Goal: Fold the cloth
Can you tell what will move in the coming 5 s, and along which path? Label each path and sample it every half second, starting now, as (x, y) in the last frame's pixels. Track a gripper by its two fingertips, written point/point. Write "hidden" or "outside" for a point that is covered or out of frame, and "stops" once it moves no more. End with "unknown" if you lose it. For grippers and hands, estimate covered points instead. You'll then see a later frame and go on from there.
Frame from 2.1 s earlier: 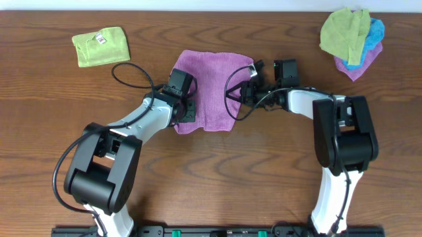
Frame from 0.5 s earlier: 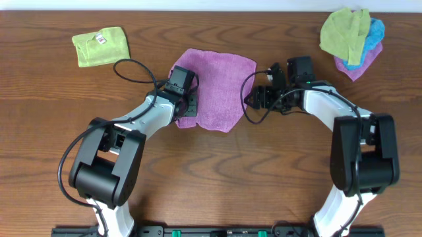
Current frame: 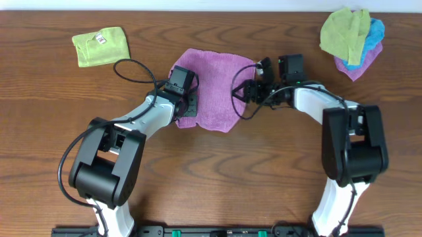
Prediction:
purple cloth: (212, 89) (210, 90) (210, 90) (206, 86) (200, 94) (198, 98) (203, 108) (205, 115) stops
robot's left gripper: (185, 106)/(186, 106) (185, 106)/(186, 106) (185, 106)/(186, 106) (182, 105)/(183, 105) (162, 101)/(163, 101) (163, 105)/(164, 105) (168, 129)/(168, 129) (171, 133)/(172, 133) (160, 137)/(161, 137) (156, 161)/(166, 157) (163, 160)/(178, 154)
robot's right gripper: (232, 94)/(246, 97) (220, 109)/(232, 114) (217, 110)/(226, 115) (216, 92)/(224, 95) (224, 98)/(233, 103) (232, 100)/(245, 102) (252, 98)/(264, 100) (268, 111)/(281, 114) (268, 118)/(283, 118) (264, 142)/(280, 140) (263, 139)/(279, 139)

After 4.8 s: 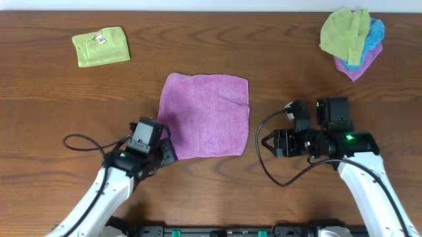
purple cloth: (205, 116) (205, 116) (205, 116) (207, 114) (210, 110) (212, 108) (212, 106) (212, 106) (212, 104) stops
robot's left gripper: (158, 155)/(174, 149) (164, 158)/(179, 152) (171, 152)/(172, 151) (175, 134)/(175, 134) (177, 120)/(177, 120) (179, 109)/(179, 109) stops
robot's right gripper: (263, 141)/(279, 140) (260, 140)/(277, 140) (259, 143)/(276, 142) (250, 155)/(266, 156) (242, 154)/(255, 157) (233, 150)/(242, 154) (213, 167)/(221, 169) (210, 165)/(224, 166) (212, 148)/(229, 152) (224, 138)/(240, 144) (229, 133)/(245, 141)

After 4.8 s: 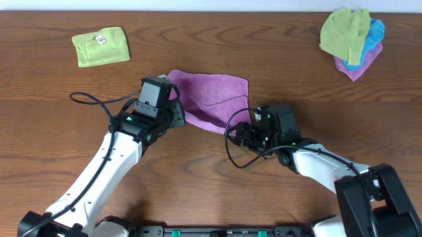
purple cloth: (210, 101) (211, 103) (212, 104) (212, 104) (211, 105) (208, 103) (207, 97) (206, 92) (203, 89) (204, 85) (204, 81)
robot's left gripper: (176, 110)/(177, 110) (176, 110)/(177, 110) (176, 110)/(177, 110) (176, 110)/(177, 110) (174, 113)/(175, 113) (169, 118)/(170, 118) (168, 97)/(168, 97) (167, 87)/(167, 87) (161, 79)/(162, 79) (165, 71)/(165, 71) (165, 58)/(165, 57)
robot's right gripper: (227, 134)/(243, 142) (237, 130)/(250, 141) (236, 139)/(246, 148) (237, 140)/(242, 145) (240, 142)/(240, 142) (240, 122)/(240, 122) (243, 113)/(243, 113) (244, 106)/(244, 106) (245, 83)/(245, 83) (247, 87)/(247, 87) (245, 76)/(245, 76)

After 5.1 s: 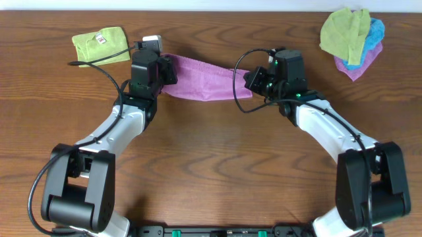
purple cloth: (204, 80) (212, 57) (212, 51) (214, 51) (213, 53) (217, 74) (222, 97) (227, 110) (227, 122) (223, 116) (219, 101)
robot's left gripper: (165, 57)/(166, 57) (169, 30)/(169, 30) (169, 23)/(169, 24) (170, 31)/(171, 31) (165, 31)/(165, 31) (168, 54)/(169, 54) (173, 85)/(174, 85) (175, 108)/(176, 109) (175, 111)/(176, 111) (173, 94)/(174, 94) (169, 74)/(169, 74)
robot's right gripper: (246, 76)/(246, 76) (255, 46)/(255, 46) (255, 40)/(255, 40) (257, 38)/(257, 38) (258, 38)/(258, 38) (269, 55)/(269, 55) (264, 83)/(264, 83) (272, 106)/(272, 106) (264, 107)/(264, 107) (255, 95)/(255, 95) (253, 72)/(253, 72)

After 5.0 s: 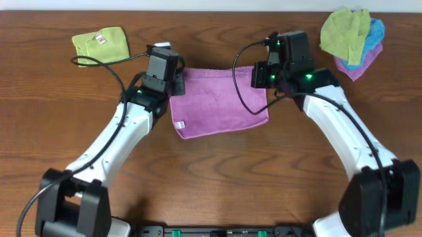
purple cloth: (219, 101) (220, 100) (219, 97) (217, 91) (215, 86) (214, 86) (214, 86) (213, 86) (211, 86) stops
robot's left gripper: (169, 74)/(169, 74) (176, 71)/(177, 71) (176, 69)/(176, 69) (167, 54)/(171, 53) (156, 69)/(182, 65) (164, 83)/(192, 81) (190, 87)/(191, 87) (192, 111)/(193, 111) (181, 114)/(182, 114) (175, 117)/(176, 117) (176, 115)/(177, 115)
robot's right gripper: (253, 72)/(253, 72) (247, 69)/(247, 69) (244, 66)/(244, 66) (239, 51)/(241, 51) (225, 63)/(247, 64) (242, 82)/(251, 81) (250, 85)/(250, 85) (248, 98)/(248, 98) (256, 102)/(256, 102) (257, 106)/(257, 106) (252, 110)/(252, 110)

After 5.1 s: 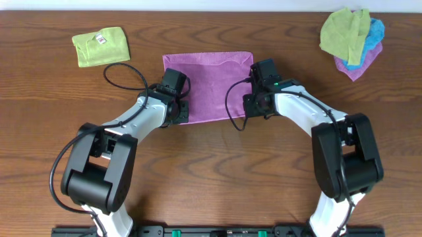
purple cloth: (209, 87) (211, 107) (212, 120) (212, 120) (212, 120) (212, 120) (213, 119) (222, 110) stops
robot's left gripper: (176, 116)/(176, 116) (169, 147)/(170, 147) (166, 147)/(166, 148) (173, 127)/(173, 127) (183, 128)/(184, 128) (181, 140)/(182, 140) (182, 141)/(182, 141) (181, 143)/(181, 143) (183, 139)/(184, 139) stops
robot's right gripper: (253, 111)/(253, 111) (252, 139)/(252, 139) (256, 154)/(256, 154) (252, 122)/(252, 122) (236, 111)/(236, 111) (232, 105)/(232, 105) (229, 101)/(229, 101) (244, 81)/(244, 81) (242, 80)/(242, 80) (242, 79)/(242, 79) (241, 76)/(241, 76)

